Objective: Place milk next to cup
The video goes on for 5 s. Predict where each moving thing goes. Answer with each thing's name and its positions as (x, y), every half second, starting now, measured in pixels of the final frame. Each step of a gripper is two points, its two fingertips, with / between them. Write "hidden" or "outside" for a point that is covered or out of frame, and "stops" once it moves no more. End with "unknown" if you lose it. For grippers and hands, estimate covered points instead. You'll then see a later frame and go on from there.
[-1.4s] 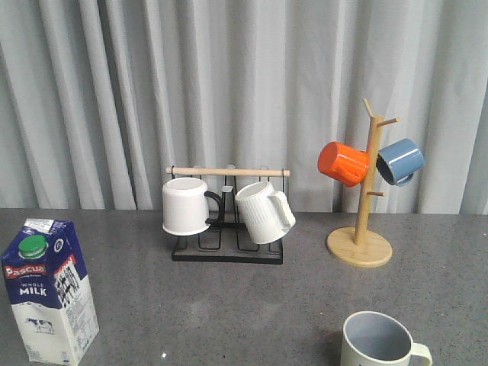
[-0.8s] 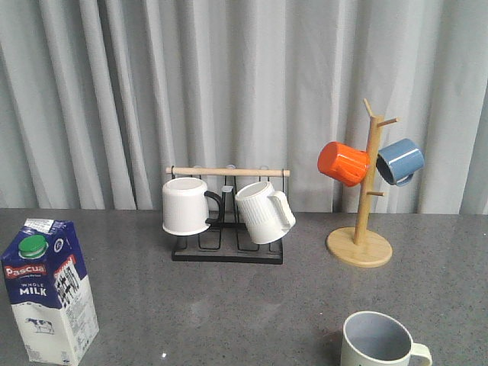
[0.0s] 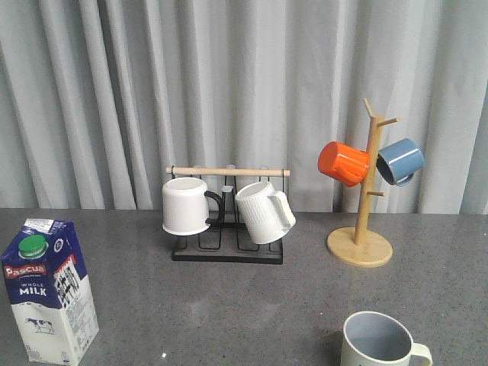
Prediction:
white HOME mug: (380, 348) (380, 348) (380, 348) (381, 347) (382, 345) (384, 342) (341, 318) (266, 299) (250, 331) (248, 333) (246, 336)
robot's right gripper: outside outside outside outside outside (410, 364)/(431, 364) (387, 311)/(389, 311) (279, 311)/(281, 310) (277, 336)/(284, 332) (281, 340)/(299, 330) outside

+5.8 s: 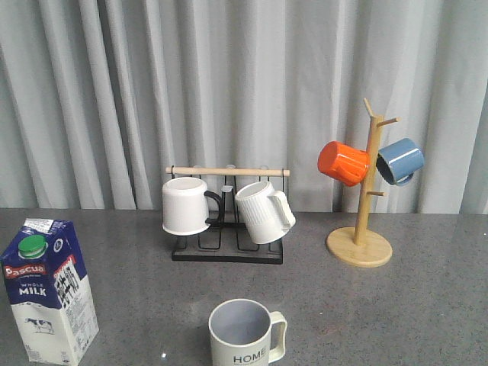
blue and white milk carton: (50, 292) (50, 292) (50, 292) (50, 292) (50, 292) (51, 292) (68, 281) (143, 245) (152, 293) (165, 306) (168, 307)
robot's left gripper: outside outside outside outside/(39, 209) (20, 238)/(61, 234) (33, 261)/(71, 257) (54, 257)/(80, 252) (131, 219)/(149, 212) (155, 258)/(178, 261) (168, 275)/(191, 282) (166, 275)/(194, 283)

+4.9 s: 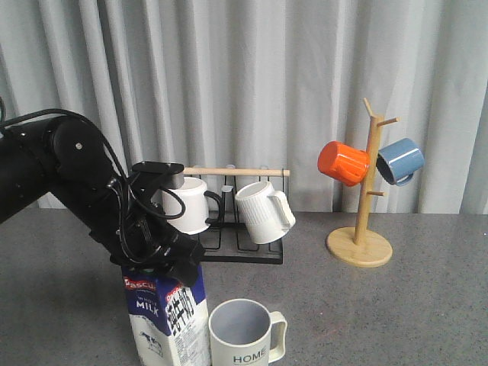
robot's left gripper: (168, 276)/(193, 282) (163, 269)/(194, 277) (133, 209)/(162, 215) (60, 246)/(60, 246) outside outside outside outside outside stops

